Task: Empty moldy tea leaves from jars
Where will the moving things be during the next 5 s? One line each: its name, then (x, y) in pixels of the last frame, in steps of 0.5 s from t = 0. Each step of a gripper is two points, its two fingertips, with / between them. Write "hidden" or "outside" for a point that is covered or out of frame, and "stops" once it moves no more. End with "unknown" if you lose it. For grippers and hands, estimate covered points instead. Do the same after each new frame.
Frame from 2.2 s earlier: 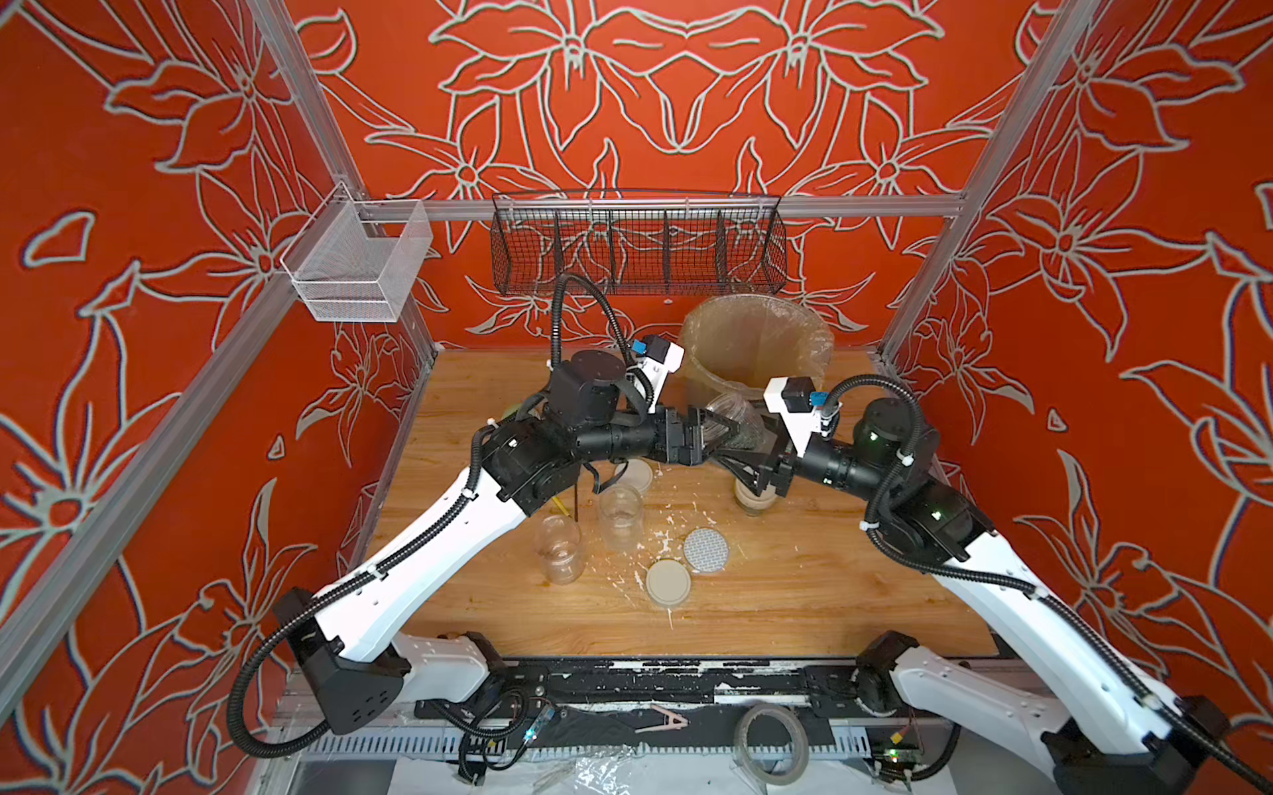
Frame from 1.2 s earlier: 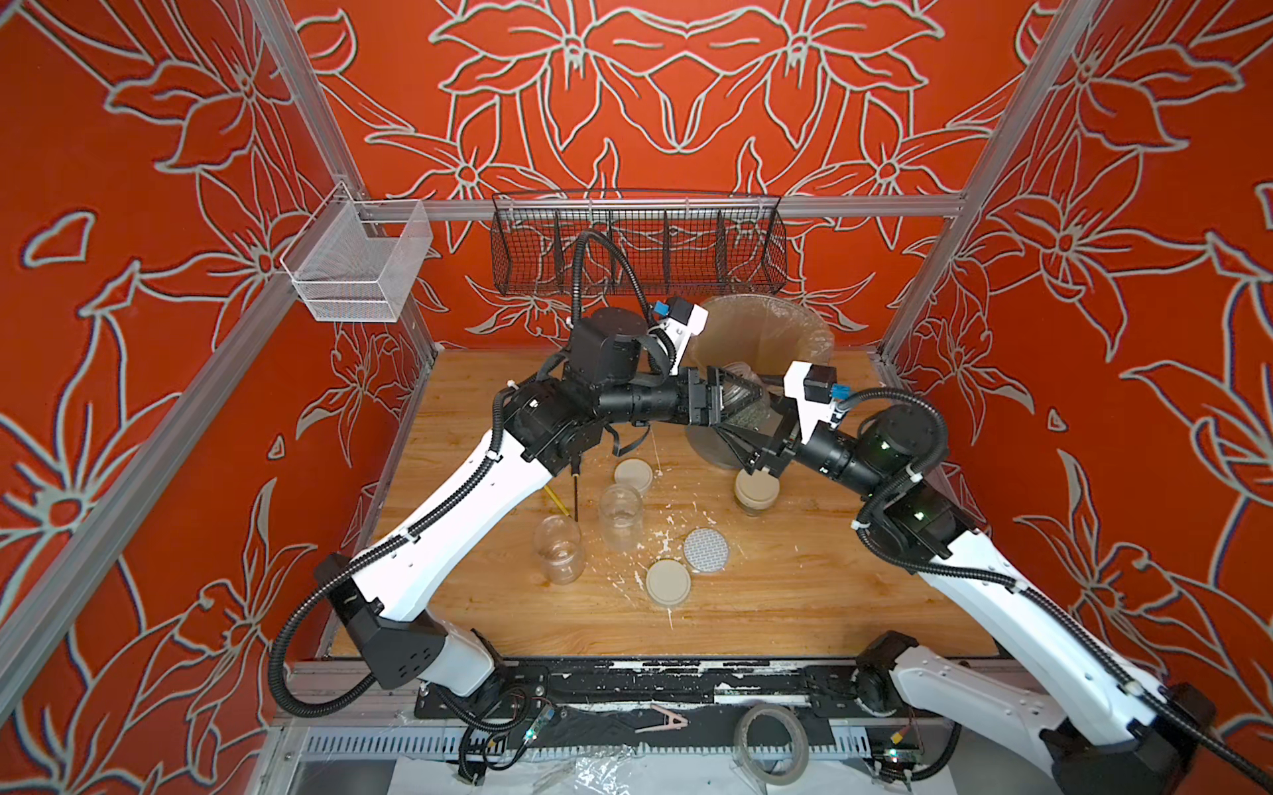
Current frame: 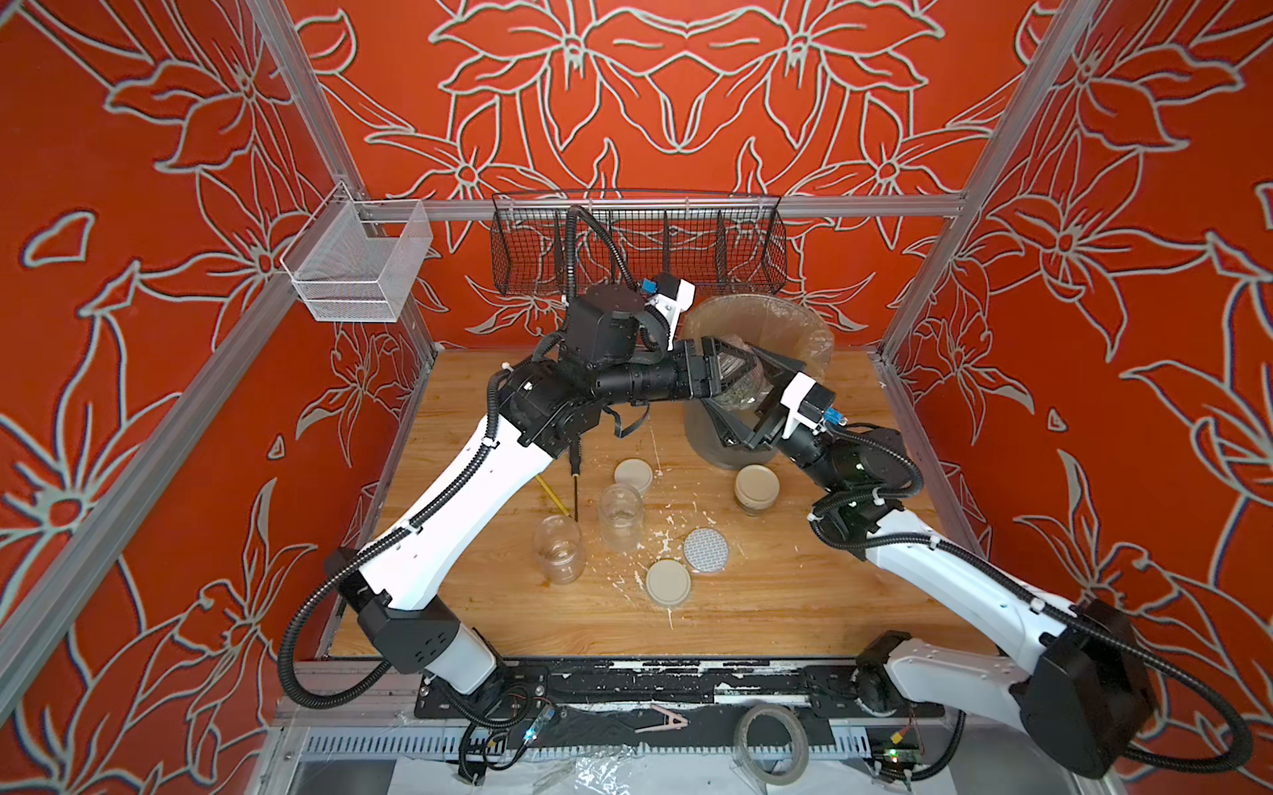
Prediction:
clear glass jar: (740, 376) (738, 372) (746, 366) (771, 327) (763, 317) (749, 330) stops
robot's left gripper: (714, 368)/(753, 362) (715, 366)/(753, 358) (706, 350)/(752, 344) (646, 346)/(696, 363) (650, 391)/(696, 422) (645, 388)/(692, 423) (643, 385)/(692, 418) (641, 384)/(690, 418) (641, 384)/(690, 417) (642, 380)/(691, 415) (664, 360)/(707, 411)
robot's right gripper: (702, 396)/(742, 347) (703, 392)/(738, 347) (713, 383)/(750, 340) (753, 327)/(796, 301) (738, 330)/(777, 319) (730, 339)/(767, 334) (730, 336)/(768, 334) (730, 329)/(769, 329) (734, 341)/(774, 339) stops

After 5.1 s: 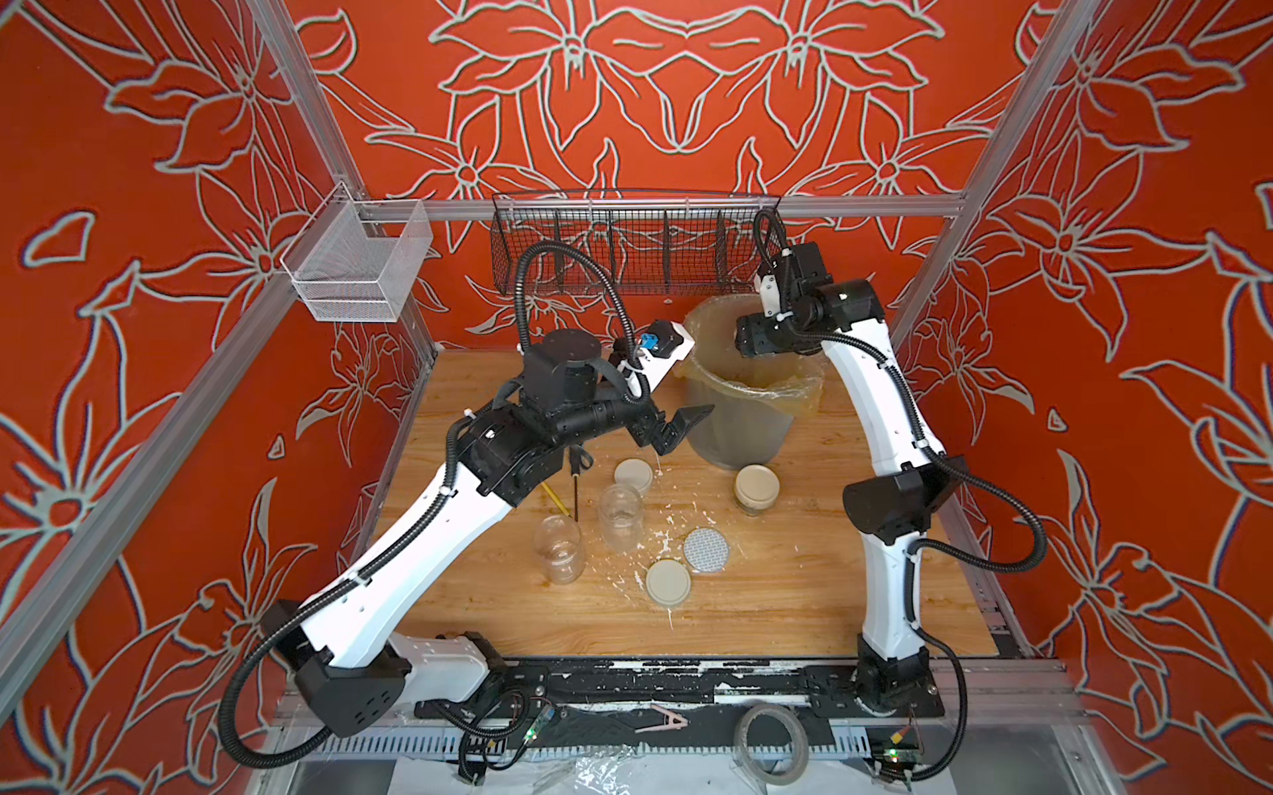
clear glass jar: (754, 336) (765, 313) (775, 301) (776, 302) (778, 302) (782, 295) (786, 288) (782, 293) (751, 340) (767, 321) (778, 298)
robot's left gripper: (671, 355)/(711, 408) (706, 301)/(734, 357) (744, 277)/(760, 337) (756, 272)/(767, 333) (756, 279)/(767, 333) (752, 266)/(778, 310) (745, 271)/(780, 307) (695, 306)/(733, 343) (666, 323)/(708, 364) (674, 330)/(712, 375) (711, 301)/(741, 356)
robot's right gripper: (739, 343)/(780, 338) (755, 308)/(795, 315) (747, 306)/(780, 315) (743, 304)/(774, 314) (739, 304)/(769, 316) (749, 284)/(781, 299) (750, 282)/(783, 297) (765, 284)/(805, 292) (728, 363)/(767, 345) (745, 337)/(786, 331) (764, 284)/(794, 298)

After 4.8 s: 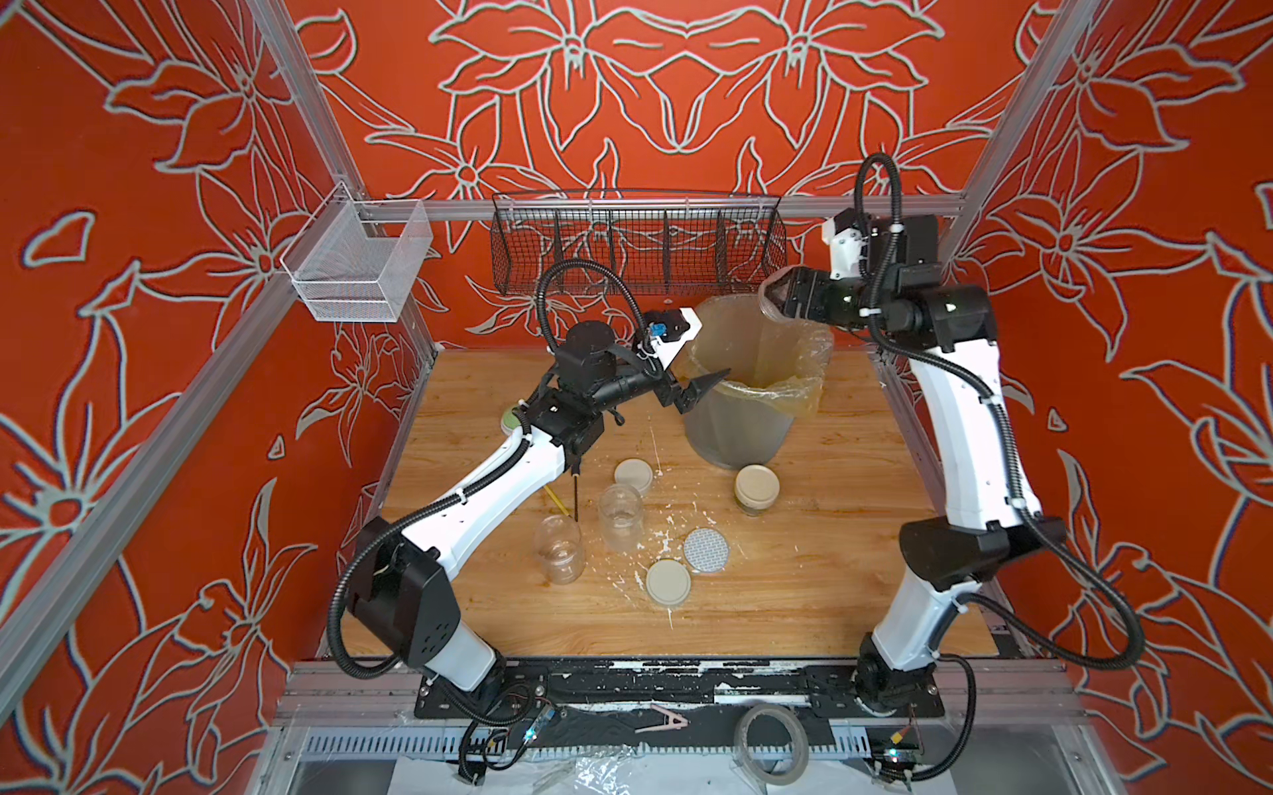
clear glass jar: (790, 292) (762, 307) (764, 308) (762, 308) (758, 311) (746, 320) (734, 330) (703, 377) (700, 439) (698, 480) (689, 503)
robot's left gripper: (696, 320)/(728, 371) (722, 277)/(751, 339) (734, 274)/(757, 341) (750, 277)/(771, 348) (757, 278)/(774, 337) (760, 284)/(776, 343) (735, 287)/(765, 335) (662, 387)/(708, 407) (656, 477)/(698, 500) (680, 486)/(716, 510) (673, 491)/(706, 518)
robot's right gripper: (767, 291)/(806, 299) (748, 298)/(764, 318) (757, 298)/(762, 318) (754, 300)/(757, 320) (752, 300)/(753, 320) (753, 304)/(758, 325) (804, 314)/(828, 323) (803, 362)/(847, 365) (800, 385)/(846, 387) (805, 397)/(853, 398) (805, 402)/(853, 402)

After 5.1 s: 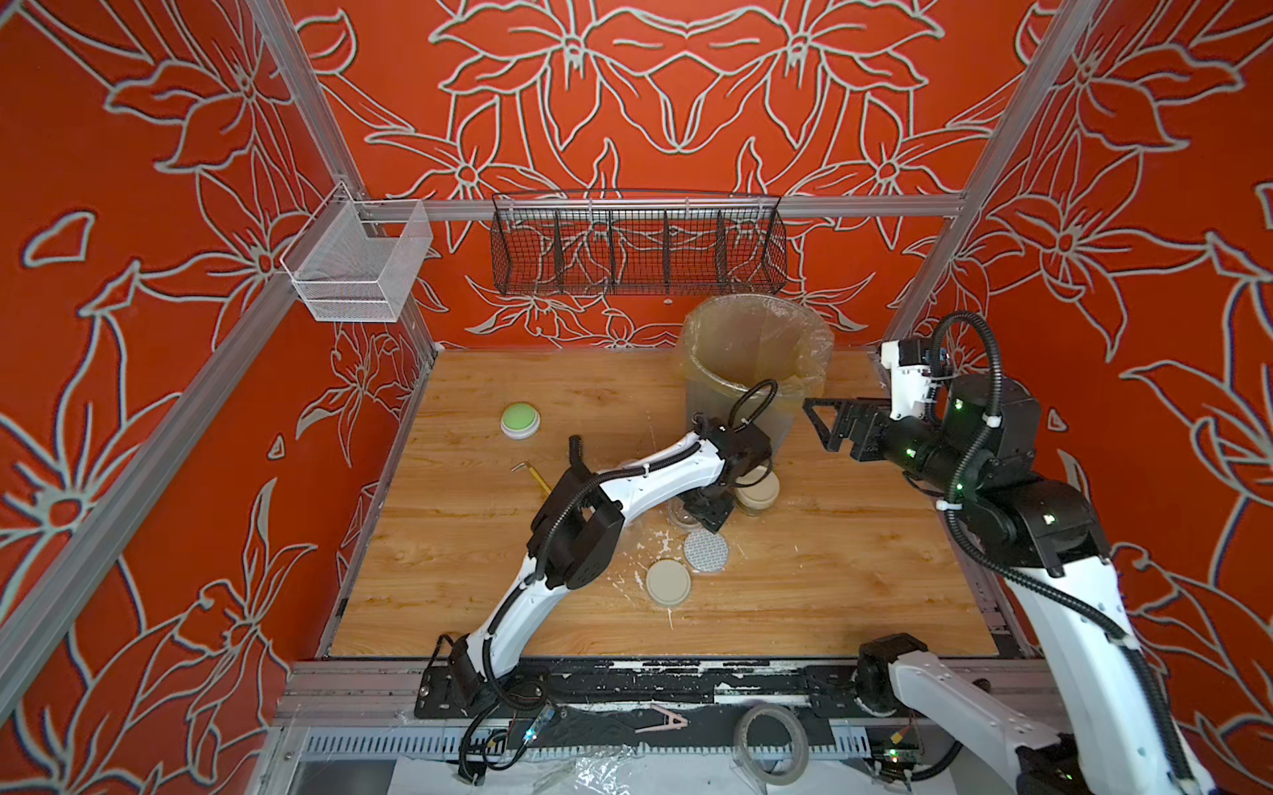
glass jar with tea leaves: (756, 489) (756, 489) (756, 489) (756, 489) hidden hidden hidden hidden hidden (750, 433) (746, 436)
beige jar lid: (756, 483) (756, 483) (756, 483) (756, 483) hidden hidden hidden hidden hidden (750, 417) (745, 420)
robot's left gripper: (671, 496)/(703, 522) (665, 500)/(698, 525) (660, 499)/(702, 529) (688, 474)/(735, 509) (731, 476)/(782, 502) (739, 477)/(788, 501) (732, 481)/(778, 504) (739, 484)/(779, 502) (735, 497)/(775, 515) (747, 448)/(796, 466) (734, 444)/(777, 458)
robot's right gripper: (805, 402)/(853, 403) (805, 403)/(852, 404) (802, 406)/(849, 407) (813, 421)/(863, 424) (852, 452)/(907, 465) (853, 469)/(908, 484) (849, 470)/(903, 484) (831, 496)/(882, 509) (835, 497)/(887, 511) (820, 483)/(866, 465) (770, 478)/(807, 424)

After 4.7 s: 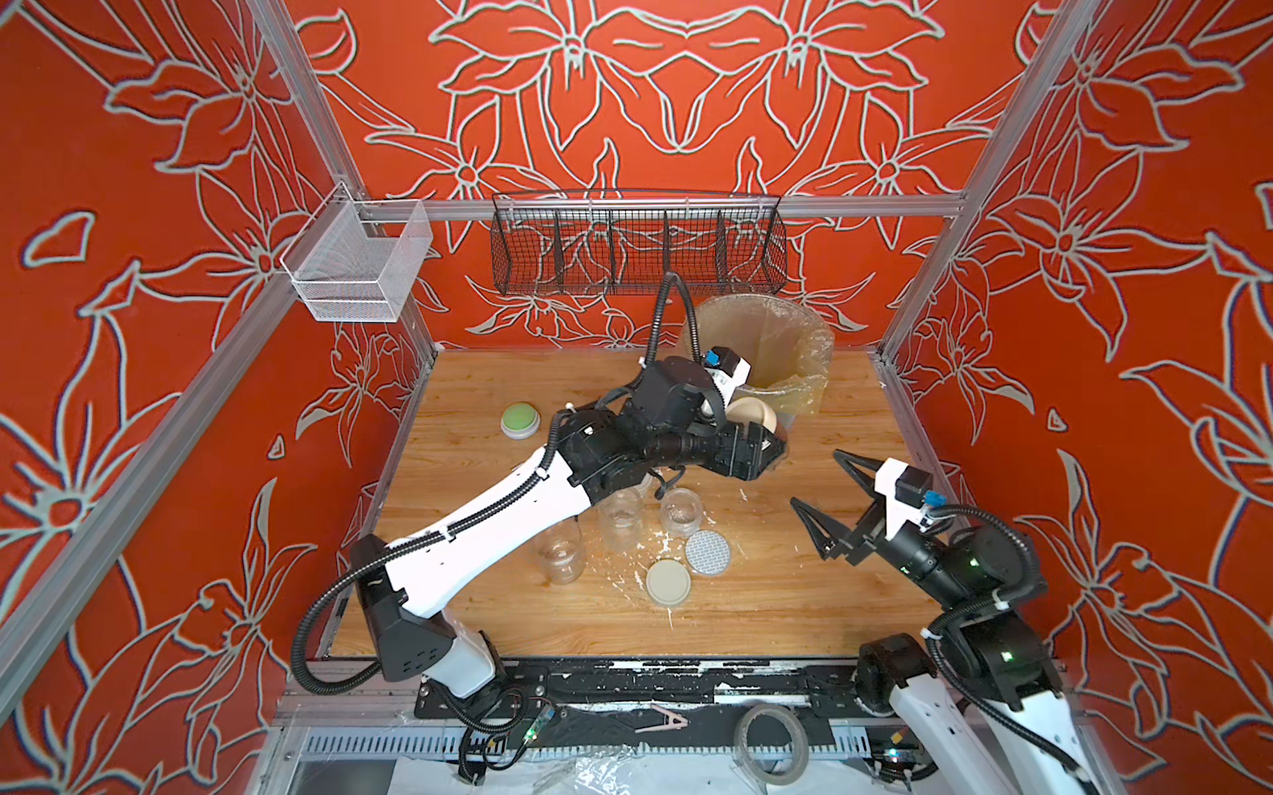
beige jar lid: (750, 417) (741, 422) (735, 420) (731, 415) (730, 417) (731, 419) (730, 418) (727, 415) stops
robot's left gripper: (737, 434)/(783, 448) (730, 439)/(773, 452) (727, 438)/(768, 445) (728, 433)/(768, 438) (711, 413)/(758, 426) (680, 377)/(716, 411) (710, 393)/(735, 424) (714, 396)/(736, 425) (715, 399)/(735, 425) (709, 400)/(738, 406) (705, 404)/(744, 394)
robot's right gripper: (791, 497)/(830, 453) (748, 474)/(779, 417) (724, 461)/(749, 411) (720, 456)/(745, 406) (720, 451)/(744, 401) (723, 452)/(747, 401) (722, 451)/(745, 398) (719, 446)/(741, 394) (717, 448)/(738, 397) (718, 438)/(745, 389) (717, 436)/(746, 387)

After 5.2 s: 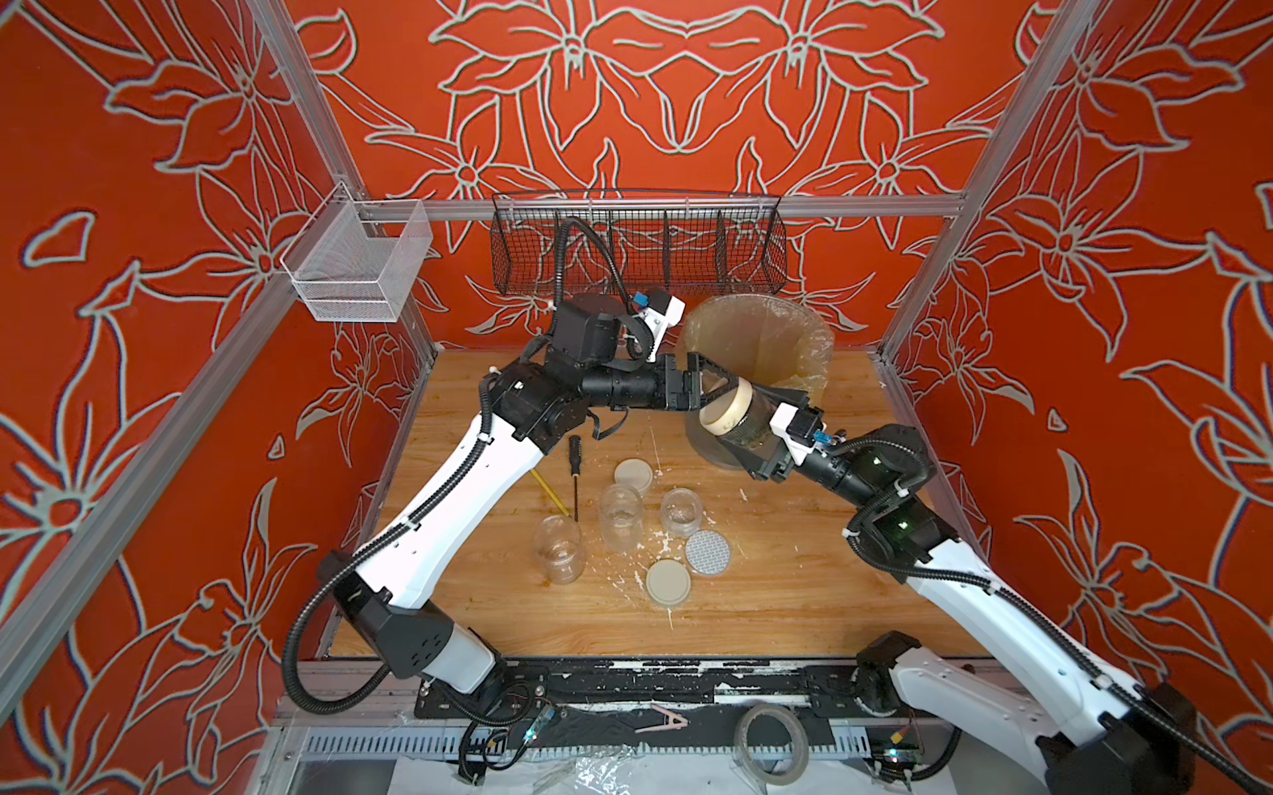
glass jar with tea leaves: (744, 417) (754, 423) (748, 431) (746, 427) (748, 425) (750, 417) (748, 420) (777, 426) (791, 437) stops
beige jar lid: (726, 405) (734, 415) (728, 423) (726, 419) (730, 415) (734, 405) (708, 374) hidden hidden hidden hidden
robot's left gripper: (695, 384)/(736, 382) (692, 368)/(719, 417) (715, 383)/(729, 436) (721, 393)/(734, 442) (725, 396)/(738, 432) (719, 395)/(749, 406) (686, 377)/(723, 355) (623, 350)/(669, 336) (607, 373)/(650, 370) (611, 404)/(648, 399) (610, 422)/(645, 416)
robot's right gripper: (718, 435)/(747, 387) (727, 447)/(754, 394) (724, 457)/(745, 401) (721, 453)/(742, 398) (722, 450)/(744, 397) (725, 437)/(754, 386) (723, 440)/(754, 394) (745, 439)/(783, 394) (767, 456)/(801, 409) (763, 461)/(791, 417) (761, 463)/(789, 420)

